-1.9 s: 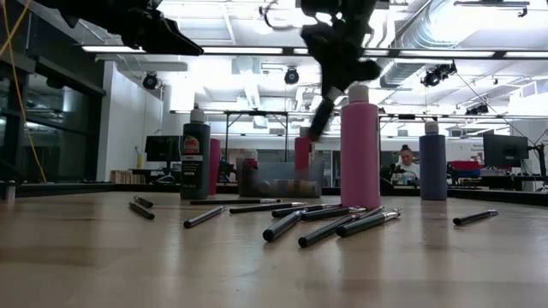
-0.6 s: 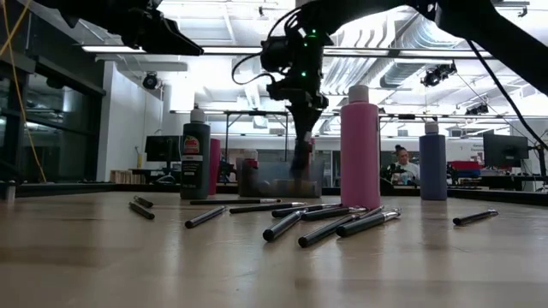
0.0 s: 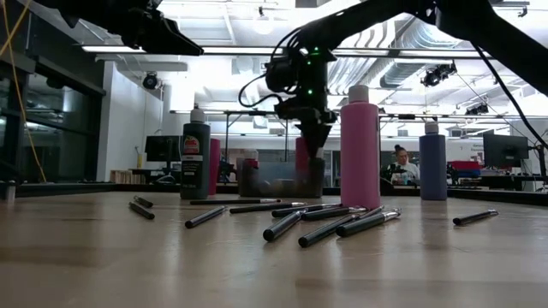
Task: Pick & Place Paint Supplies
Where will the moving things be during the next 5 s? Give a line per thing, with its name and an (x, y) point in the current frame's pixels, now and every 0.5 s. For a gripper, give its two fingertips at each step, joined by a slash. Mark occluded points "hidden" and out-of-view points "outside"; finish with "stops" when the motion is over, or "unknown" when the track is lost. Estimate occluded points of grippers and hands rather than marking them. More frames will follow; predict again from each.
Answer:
robot's right gripper: (316, 156)/(319, 156) (316, 154)/(320, 153) (324, 126)/(333, 129) (369, 80)/(379, 89) (495, 66)/(518, 72) outside outside outside outside outside outside

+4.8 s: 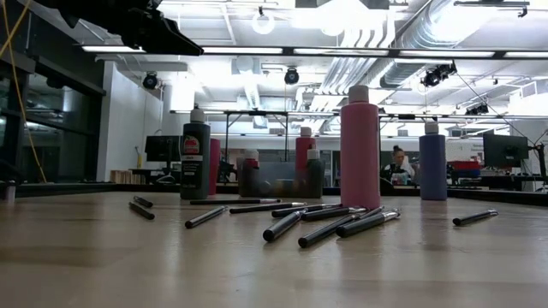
small dark green paint bottle: (313, 173) (313, 173) (313, 173) (313, 173) (313, 173) (312, 173) (304, 173) (298, 173) stops
small pink paint bottle: hidden (465, 50) (392, 66) (313, 92) (297, 133) (312, 153) (309, 162) (307, 167) stops
large red paint bottle: (306, 161) (306, 161) (306, 161) (306, 161) (306, 161) (303, 161) (296, 161) stops
small red paint bottle: (251, 172) (251, 172) (251, 172) (251, 172) (251, 172) (249, 172) (242, 172) stops
robot's right gripper: outside outside (384, 52)/(391, 58) (311, 72)/(317, 77) (296, 125)/(302, 127) (316, 137)/(322, 136) (315, 153)/(321, 153) (298, 150)/(303, 151) (310, 149)/(314, 150) (311, 150)/(315, 151) (311, 146)/(318, 147)

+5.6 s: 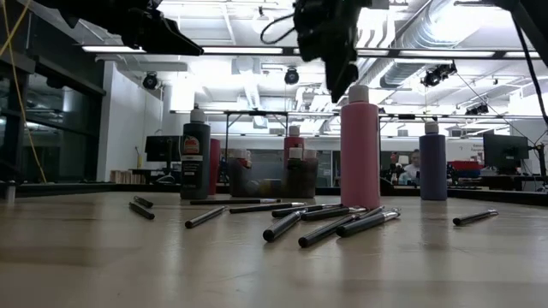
small dark blue paint bottle: hidden hidden hidden hidden hidden hidden hidden (488, 84) (376, 67) (333, 107) (316, 138)
robot's right gripper: (331, 89)/(335, 102) (403, 81)/(403, 96) (489, 68)/(511, 85) (544, 55)/outside outside outside outside (498, 14)/(505, 23) (374, 51)/(381, 55) (323, 90)/(328, 93) (318, 125)/(323, 126)

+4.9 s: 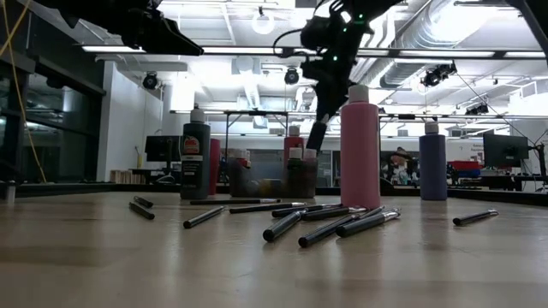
small dark blue paint bottle: (317, 135) (312, 152) (309, 165) (309, 171) stops
robot's right gripper: (318, 120)/(323, 121) (312, 135)/(316, 135) (311, 148)/(314, 147) (311, 156)/(315, 154) (313, 142)/(319, 142) (324, 102)/(331, 108) (360, 100)/(366, 108) (384, 85)/(394, 92) (384, 59)/(389, 74) (368, 65)/(366, 80) (359, 84)/(356, 98)

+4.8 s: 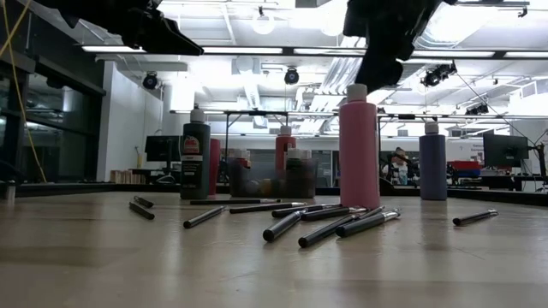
large pink paint bottle: (359, 150) (357, 149) (358, 150) (359, 151) (359, 151) (359, 151) (351, 143) (310, 105) (276, 109) (260, 147) (259, 151)
robot's right gripper: (357, 84)/(356, 99) (358, 85)/(354, 99) (369, 68)/(365, 82) (378, 77)/(371, 92) (357, 87)/(353, 101) (352, 90)/(350, 100) (351, 92)/(350, 99) (310, 34)/(313, 41) (263, 70)/(268, 74) (255, 108)/(261, 110) (253, 117)/(258, 119)

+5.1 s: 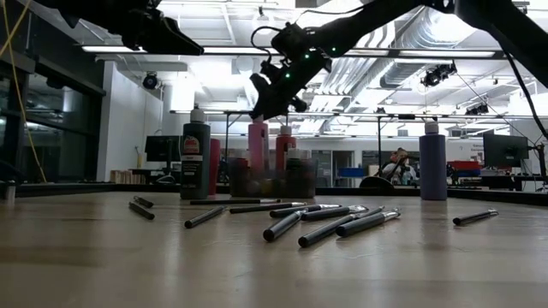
robot's right gripper: (251, 117)/(257, 120) (249, 121)/(255, 124) (250, 126)/(257, 129) (239, 121)/(246, 124) (246, 120)/(254, 123) (244, 121)/(251, 123) (238, 120)/(247, 124) (239, 122)/(250, 126) (243, 114)/(258, 120) (257, 116)/(269, 120) (275, 129)/(277, 127)

